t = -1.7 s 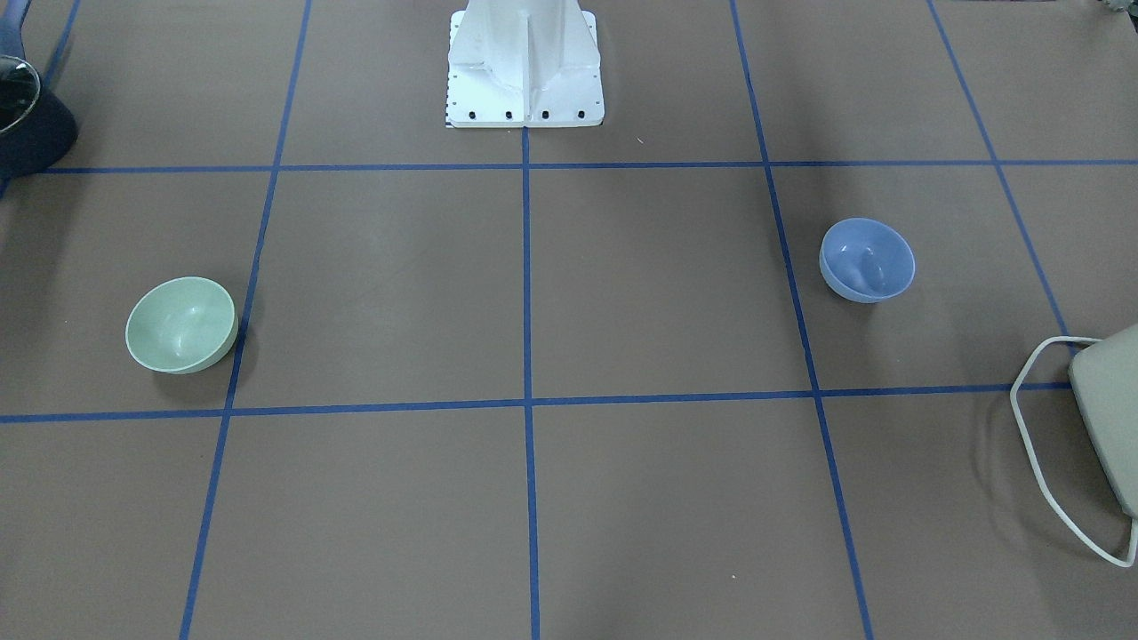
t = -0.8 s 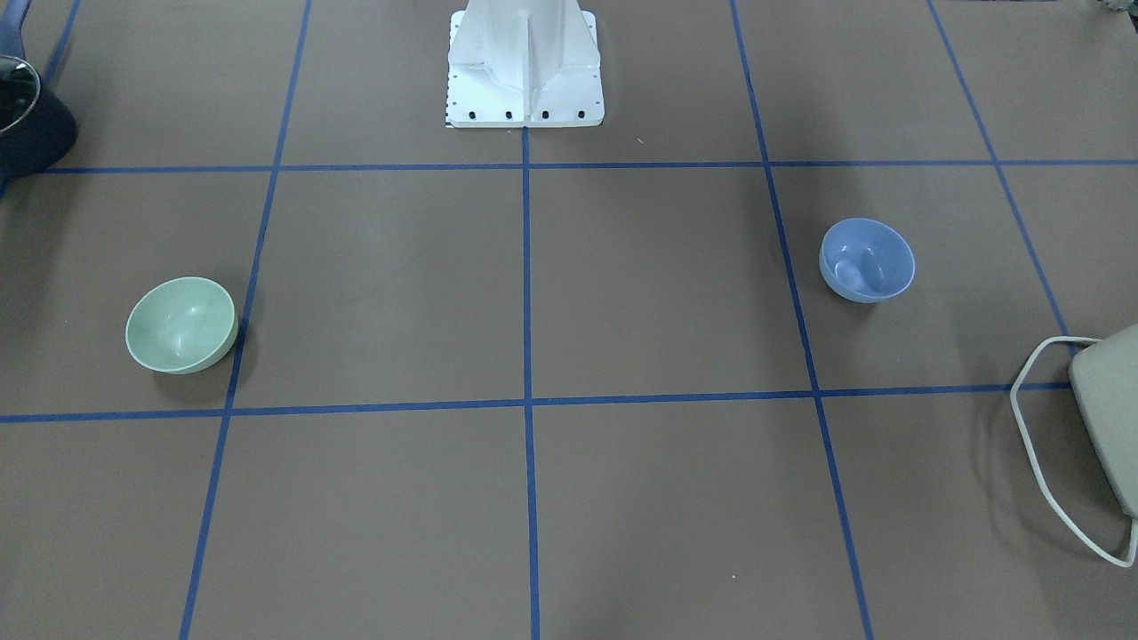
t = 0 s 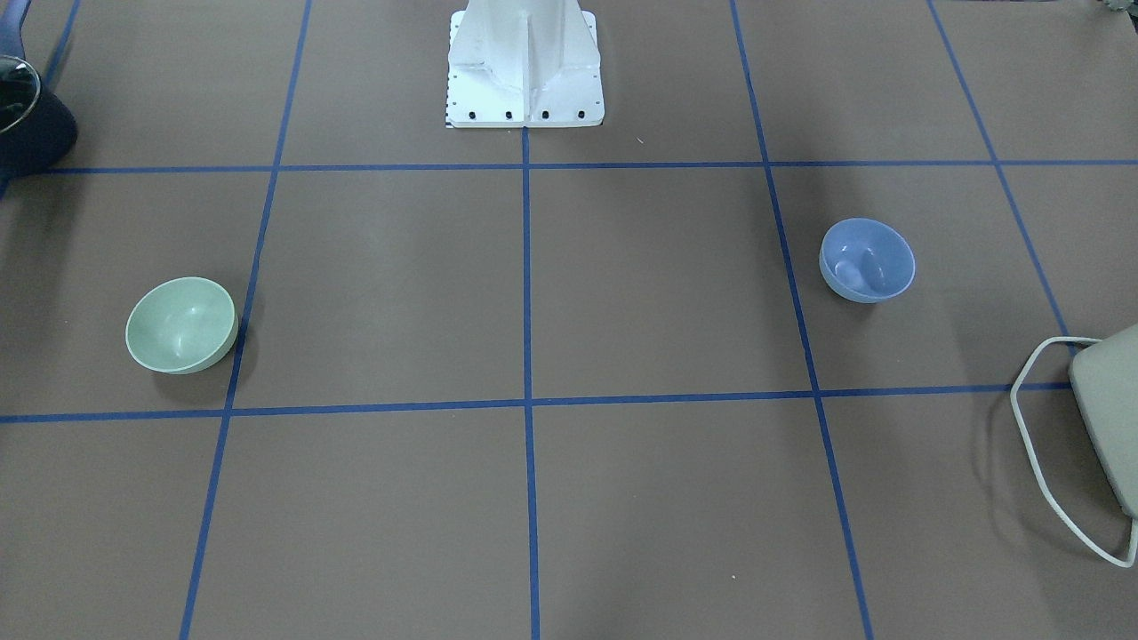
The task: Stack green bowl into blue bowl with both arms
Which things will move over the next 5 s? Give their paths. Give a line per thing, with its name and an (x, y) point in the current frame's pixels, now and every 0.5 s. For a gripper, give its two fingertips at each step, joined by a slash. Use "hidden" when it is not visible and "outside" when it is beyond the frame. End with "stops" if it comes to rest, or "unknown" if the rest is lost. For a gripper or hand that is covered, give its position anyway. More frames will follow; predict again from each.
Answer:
blue bowl: (868, 261) (868, 261) (868, 261) (866, 261) (833, 248) (783, 240) (655, 249) (533, 258) (528, 264) stops
robot's left gripper: outside (1111, 253)/(1048, 232) (979, 264)/(925, 252) (919, 268)/(888, 261) (887, 263)/(885, 262) (825, 253)/(823, 252) (678, 257)/(675, 257) (571, 269)/(569, 269) (566, 275)/(564, 275) (577, 267)/(551, 264) (711, 246)/(644, 232)
robot's right gripper: outside outside (34, 272)/outside (34, 271)/outside (34, 272)/outside (36, 272)/outside (37, 273)/outside (38, 275)/outside (38, 275)/outside (39, 275)/outside (65, 276)/outside

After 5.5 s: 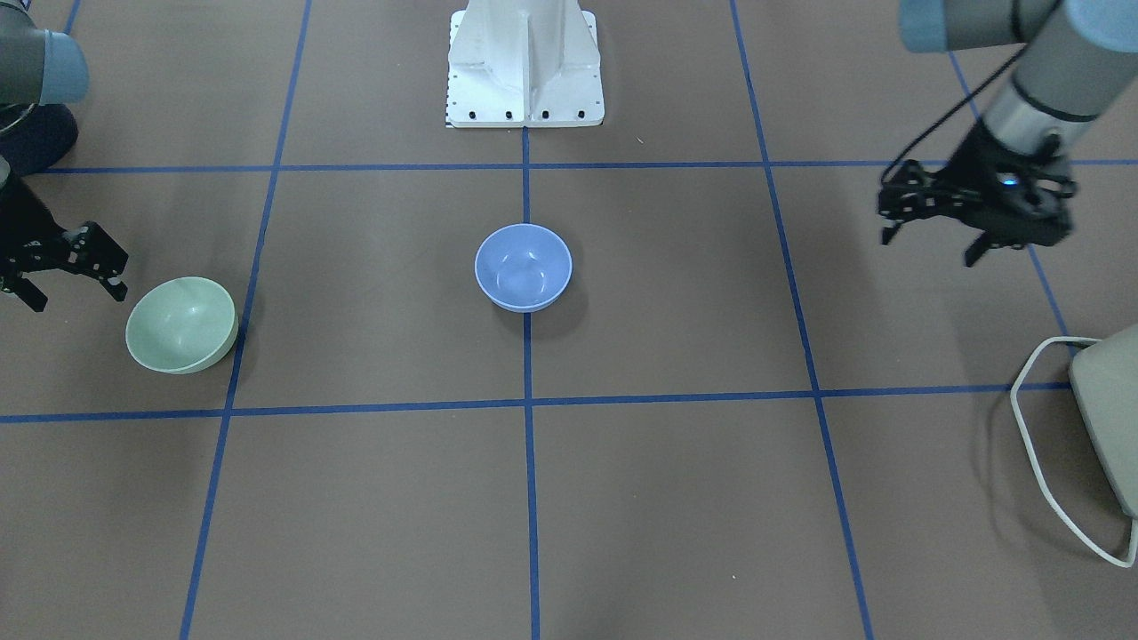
green bowl: (181, 325) (183, 325) (184, 324) (185, 324) (195, 323) (224, 318) (348, 298) (465, 270) (498, 263) (524, 258) (523, 261)
robot's left gripper: (986, 259)/(911, 239) outside outside outside outside outside outside stops
robot's right gripper: (123, 300)/(48, 310) (147, 324)/(75, 334) (154, 348)/(113, 354) (153, 341)/(127, 345) (140, 339)/(136, 339) (172, 329)/(168, 330) (294, 303)/(291, 303) (446, 255)/(443, 255) (479, 246)/(476, 246) stops

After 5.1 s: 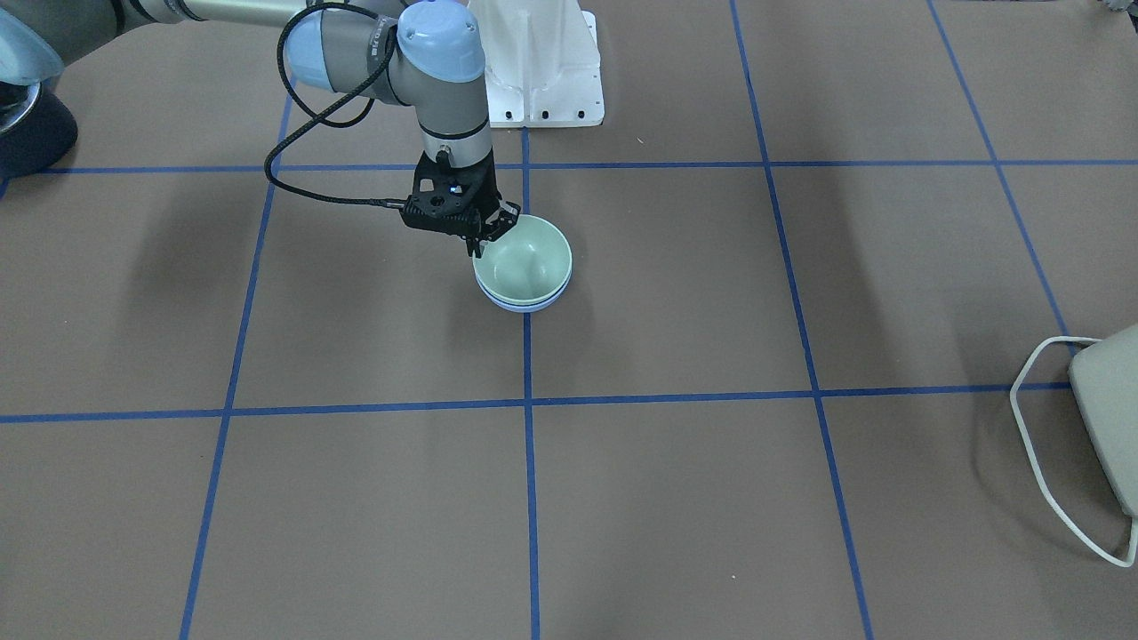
robot's right gripper: (475, 254)/(472, 254) (476, 253)/(473, 252) (477, 254)/(470, 253) (471, 279)/(417, 271) (331, 325)/(254, 326) (31, 330)/outside outside outside stops

